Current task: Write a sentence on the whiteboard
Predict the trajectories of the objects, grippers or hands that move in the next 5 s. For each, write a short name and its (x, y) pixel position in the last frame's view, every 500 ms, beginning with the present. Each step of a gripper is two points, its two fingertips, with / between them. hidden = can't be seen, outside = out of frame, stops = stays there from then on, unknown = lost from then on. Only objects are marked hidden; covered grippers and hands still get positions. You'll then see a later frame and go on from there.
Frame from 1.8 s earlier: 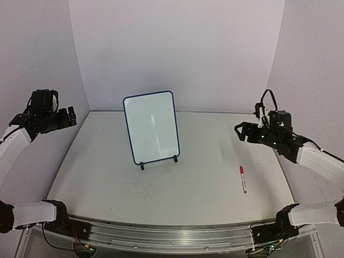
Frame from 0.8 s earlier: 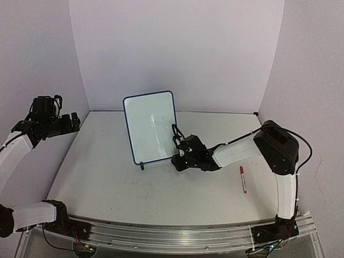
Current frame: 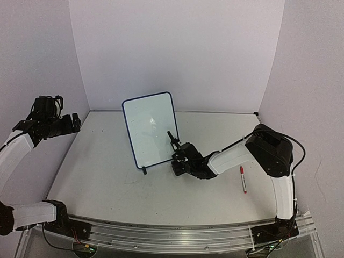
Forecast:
blue-framed whiteboard: (152, 131) (152, 145) (156, 146) stops
white marker pen: (243, 181) (243, 181) (243, 181) (243, 181) (243, 180) (243, 180) (221, 152) (192, 149) (183, 151) stops
red marker cap: (241, 170) hidden hidden hidden hidden hidden (206, 125) (182, 134) (171, 137) (171, 137) (170, 140)
left gripper: (80, 123)/(78, 121) (81, 124)/(80, 121) (83, 124)/(82, 122) (85, 125)/(84, 123) (89, 124)/(88, 123) (94, 124)/(93, 122) (124, 114)/(123, 112) (157, 123)/(156, 120) (167, 134)/(169, 129) (171, 138)/(173, 134) (171, 141)/(172, 138)
right gripper: (174, 164)/(177, 160) (171, 184)/(177, 178) (198, 177)/(200, 170) (228, 174)/(233, 169) (238, 179)/(247, 178) (240, 180)/(244, 179) (220, 154)/(222, 153) (191, 152)/(193, 150) (182, 154)/(184, 152) (182, 153)/(184, 151) (179, 157)/(186, 152)

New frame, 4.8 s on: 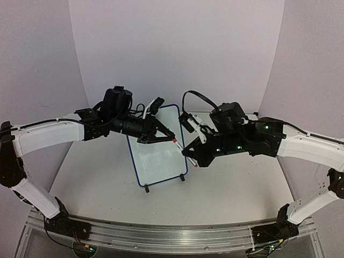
white marker pen: (183, 151) (179, 150) (175, 137) (175, 127) (175, 128) (174, 128) (175, 128) (179, 129) (194, 135) (214, 131) (212, 141)
red marker cap: (172, 138) (167, 139) (159, 128) (154, 119) (154, 120) (154, 119) (154, 118) (149, 115) (127, 103) (108, 130) (113, 169)
left gripper: (174, 139)/(174, 135) (168, 140)/(169, 137) (160, 129)/(161, 126) (156, 120)/(156, 117) (156, 121)/(156, 118) (155, 120)/(156, 117) (156, 120)/(156, 117) (150, 116)/(150, 113) (128, 104)/(128, 101) (109, 130)/(109, 127) (113, 169)/(115, 165)
right gripper: (182, 153)/(184, 151) (180, 156)/(187, 151) (183, 145)/(184, 142) (172, 132)/(175, 129) (168, 127)/(169, 123) (166, 126)/(167, 123) (166, 126)/(167, 123) (171, 128)/(172, 125) (191, 135)/(192, 132) (209, 131)/(210, 129) (206, 141)/(207, 138)

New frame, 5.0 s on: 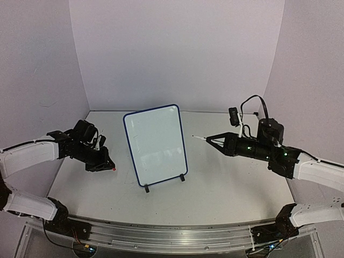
white marker pen: (212, 141) (212, 145) (211, 147) (210, 147) (206, 147) (201, 146) (192, 147) (183, 148) (172, 144) (163, 134) (156, 125)
red marker cap: (112, 168) (120, 173) (122, 166) hidden hidden hidden hidden hidden hidden hidden hidden
left gripper: (113, 168)/(114, 165) (119, 174)/(122, 171) (114, 175)/(125, 170) (112, 167)/(123, 162) (115, 144)/(119, 140) (117, 125)/(117, 122) (122, 126)/(121, 123) (126, 127)/(125, 124) stops
right gripper: (206, 140)/(207, 138) (205, 145)/(206, 143) (205, 147)/(206, 145) (204, 147)/(205, 145) (200, 147)/(201, 144) (195, 146)/(196, 144) (186, 147)/(187, 145) (177, 148)/(178, 146) (166, 144)/(167, 142) (157, 135)/(157, 132) (149, 126)/(150, 123)

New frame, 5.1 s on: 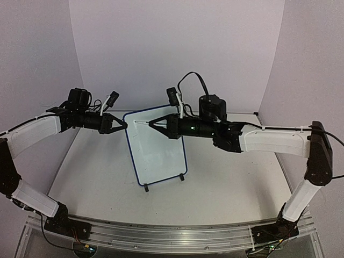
white marker pen: (155, 124) (149, 126) (146, 120) (148, 123) (149, 127) (150, 128) (150, 125) (147, 127) (149, 129) (152, 129) (153, 126)
right gripper: (148, 125)/(149, 122) (142, 126)/(143, 124) (139, 120)/(140, 118) (141, 123)/(142, 121) (143, 127)/(143, 125) (144, 128)/(145, 126) (143, 125)/(144, 123) (140, 127)/(141, 125) (143, 129)/(143, 127) (145, 129)/(146, 126) (146, 126)/(147, 124)

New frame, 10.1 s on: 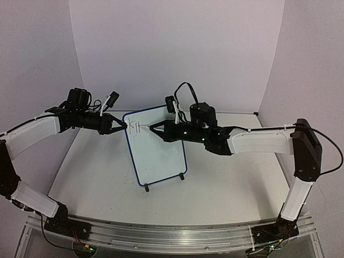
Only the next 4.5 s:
white marker pen: (155, 128) (155, 125) (157, 126) (158, 130) (160, 132) (166, 126) (166, 125) (165, 126) (164, 128) (164, 132)
right gripper: (149, 128)/(150, 126) (150, 125)/(151, 123) (151, 126)/(152, 124) (152, 130)/(153, 128) (154, 132)/(155, 130) (161, 126)/(161, 124) (161, 125)/(161, 123) (159, 126)/(160, 124) (158, 128)/(159, 126) (158, 132)/(159, 130)

